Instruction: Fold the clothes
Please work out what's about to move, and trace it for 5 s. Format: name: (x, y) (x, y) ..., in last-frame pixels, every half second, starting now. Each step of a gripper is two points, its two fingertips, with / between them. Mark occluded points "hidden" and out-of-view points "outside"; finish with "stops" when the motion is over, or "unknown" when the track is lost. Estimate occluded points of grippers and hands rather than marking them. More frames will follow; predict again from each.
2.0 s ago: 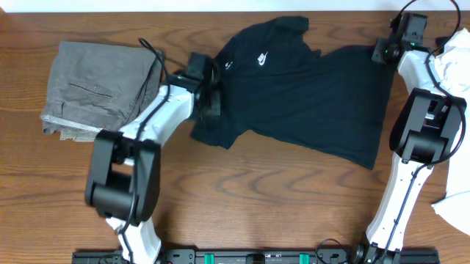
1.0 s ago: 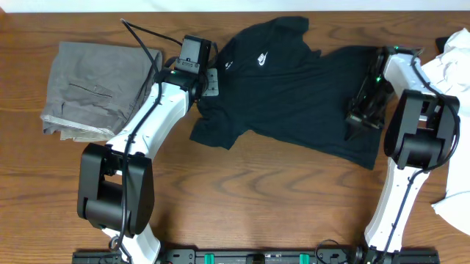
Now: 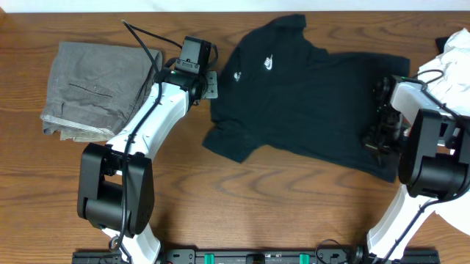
black t-shirt: (309, 98) (316, 101) (316, 101) (316, 101) (311, 101) (299, 100) stops
robot's left gripper: (201, 84)/(202, 84) (210, 71)/(211, 71) (242, 46)/(243, 47) (243, 62)/(243, 62) (228, 66)/(228, 66) (215, 74)/(216, 74) (199, 56)/(200, 56) (178, 103)/(179, 103) (187, 135)/(190, 135) (184, 129)/(187, 129) (189, 133)/(192, 132)
robot's right gripper: (383, 165)/(383, 165) (385, 153)/(385, 153) (374, 96)/(407, 112) (373, 95)/(407, 112) (373, 95)/(407, 112) (373, 95)/(407, 112) (373, 95)/(406, 112) (373, 94)/(406, 110) (371, 93)/(404, 110) (374, 125)/(406, 142) (382, 155)/(402, 169)

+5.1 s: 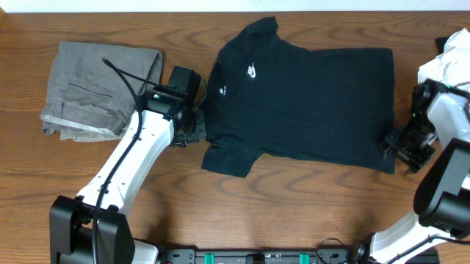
robot's left gripper: (190, 134)/(191, 134) (189, 131)/(190, 131) (186, 145)/(190, 144) (195, 158)/(206, 157) (198, 160)/(209, 159) (196, 163)/(208, 163) (200, 159)/(212, 161) (200, 164)/(212, 167) (202, 162)/(214, 165) (204, 161)/(218, 165) (209, 166)/(210, 166)
robot's right gripper: (386, 158)/(405, 173) (379, 161)/(390, 171) (385, 165)/(385, 165) (385, 165)/(385, 165) (384, 165)/(385, 166) (384, 165)/(385, 166) (384, 164)/(386, 166) (384, 164)/(386, 166) (383, 161)/(388, 167) (382, 161)/(389, 168) (386, 164)/(386, 164)

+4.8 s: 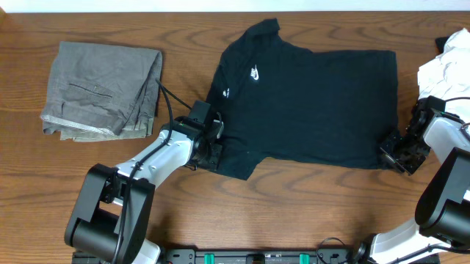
black t-shirt: (300, 102) (299, 106) (300, 107) (299, 95) (299, 88) (300, 87) (300, 87) (300, 87) (300, 87) (299, 88) (290, 93)
robot's left gripper: (210, 162)/(211, 162) (203, 176)/(204, 176) (205, 156)/(206, 156) (208, 123)/(209, 123) (215, 94)/(216, 94) (222, 83)/(223, 83) (224, 82)/(230, 83) (217, 71)/(226, 72) (217, 105)/(220, 106) (217, 114)/(220, 114) (200, 128)/(204, 129)
robot's right gripper: (382, 161)/(389, 167) (385, 171)/(385, 171) (392, 163)/(392, 163) (397, 137)/(397, 137) (399, 121)/(399, 121) (399, 114)/(399, 115) (391, 102)/(402, 112) (386, 95)/(401, 104) (387, 126)/(387, 126) (387, 137)/(387, 137) (386, 158)/(386, 158)

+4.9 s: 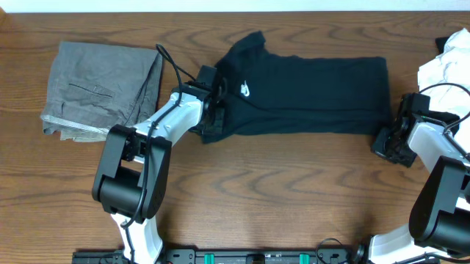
black t-shirt: (291, 92) (286, 95) (286, 95) (288, 97) (297, 105) stops
robot's left gripper: (206, 126)/(209, 127) (196, 122)/(199, 123) stops
robot's right gripper: (386, 156)/(386, 156) (383, 136)/(383, 136) (381, 128)/(381, 128) (379, 130)/(379, 130) (388, 148)/(388, 148) (381, 139)/(381, 139) (392, 156)/(392, 156) (392, 127)/(392, 127) (386, 135)/(386, 135) (381, 142)/(381, 142) (385, 152)/(385, 152)

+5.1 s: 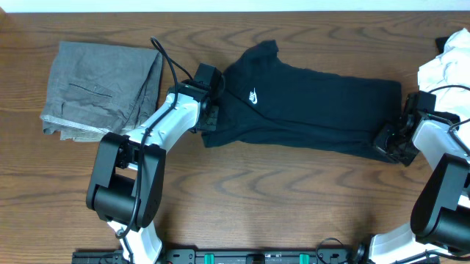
robot's left gripper: (195, 121)/(199, 122) (195, 121)/(199, 122) (195, 121)/(199, 122) (195, 121)/(199, 122) (195, 120)/(200, 121) (195, 120)/(200, 121) (196, 118)/(200, 119) (191, 99)/(196, 98) (153, 85)/(179, 78) (148, 88)/(184, 79) (148, 88)/(184, 79)
robot's right gripper: (385, 152)/(385, 152) (384, 147)/(386, 148) (380, 141)/(382, 142) (386, 125)/(388, 128) (389, 118)/(393, 122) (386, 119)/(391, 122) (390, 84)/(398, 86) (295, 98)/(320, 83) (282, 117)/(287, 111) (273, 125)/(273, 125) (273, 132)/(273, 132)

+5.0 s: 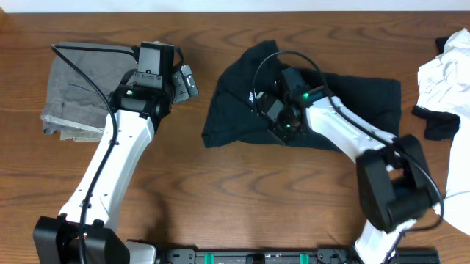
robot's right gripper: (273, 132)/(273, 132) (272, 135)/(272, 135) (278, 128)/(278, 128) (278, 122)/(278, 122) (281, 114)/(281, 114) (287, 103)/(287, 103) (307, 123)/(307, 123) (312, 124)/(312, 124) (311, 129)/(311, 129) (314, 119)/(314, 119) (316, 118)/(316, 118)

